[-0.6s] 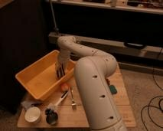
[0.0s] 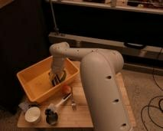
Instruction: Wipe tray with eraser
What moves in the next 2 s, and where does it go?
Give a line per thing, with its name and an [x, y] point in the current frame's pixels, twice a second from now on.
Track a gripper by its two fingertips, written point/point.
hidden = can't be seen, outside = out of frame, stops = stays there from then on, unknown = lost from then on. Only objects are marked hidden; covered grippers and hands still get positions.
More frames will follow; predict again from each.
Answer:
orange plastic tray: [47, 78] [48, 82] stops
black eraser: [56, 81] [48, 88] [47, 87] [52, 81] [56, 76]
green chili pepper: [63, 76] [64, 80] stops
red-orange fruit: [67, 89] [69, 93] stops
gray cloth: [28, 107] [25, 110] stops
robot's right gripper: [55, 78]/[56, 78] [45, 87]/[46, 86] [39, 82]/[40, 81] [44, 75]/[45, 75] [54, 73]/[55, 73]

